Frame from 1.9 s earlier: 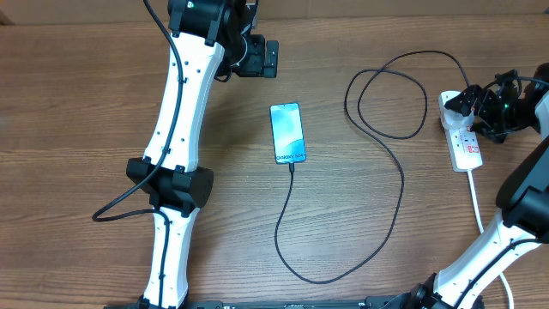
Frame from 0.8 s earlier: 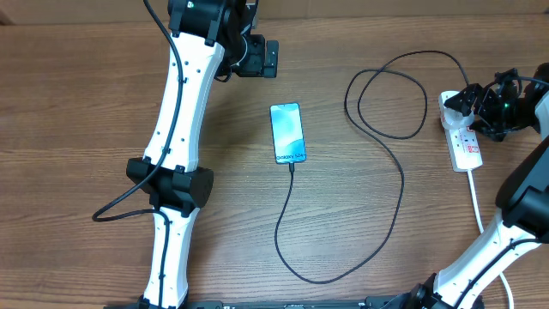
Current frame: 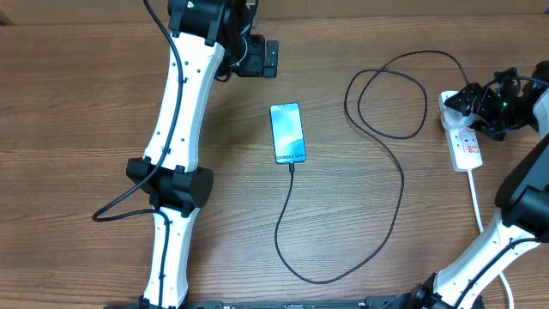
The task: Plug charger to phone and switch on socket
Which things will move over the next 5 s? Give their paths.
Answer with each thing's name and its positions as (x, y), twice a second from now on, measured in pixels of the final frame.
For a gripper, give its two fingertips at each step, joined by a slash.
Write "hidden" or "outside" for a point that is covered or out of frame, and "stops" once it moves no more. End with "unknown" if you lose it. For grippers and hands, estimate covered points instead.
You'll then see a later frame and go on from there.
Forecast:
robot's right gripper: (446, 106)/(472, 124) (446, 106)/(470, 125) (445, 106)/(469, 126) (445, 106)/(469, 126) (446, 106)/(469, 126) (445, 106)/(469, 126) (442, 106)/(466, 125) (442, 106)/(466, 125) (457, 108)/(482, 131) (471, 101)/(499, 124) (472, 107)/(501, 131)

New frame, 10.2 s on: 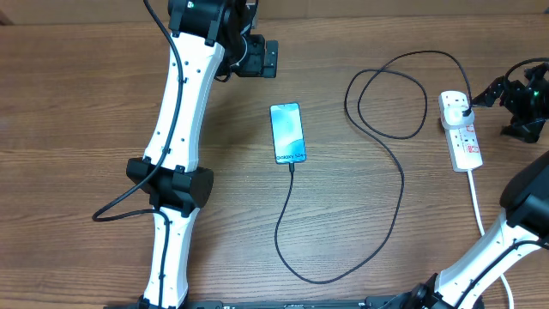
robot's left gripper: (227, 73)/(271, 72) (224, 54)/(268, 55) (216, 46)/(262, 50) (200, 78)/(247, 82) (164, 112)/(212, 112) (138, 143)/(186, 143) (136, 166)/(183, 166) (136, 180)/(184, 179) (140, 181)/(188, 183) stops

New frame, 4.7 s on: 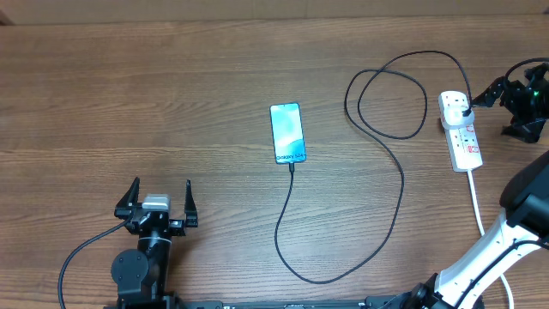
robot's right gripper: (473, 107)/(502, 131) (473, 107)/(502, 131) (473, 107)/(503, 131) (475, 92)/(504, 115) (434, 58)/(468, 69) (391, 50)/(429, 46) (397, 61)/(442, 49) (398, 108)/(447, 92) (393, 146)/(442, 131) (390, 164)/(437, 152) (400, 172)/(445, 170)

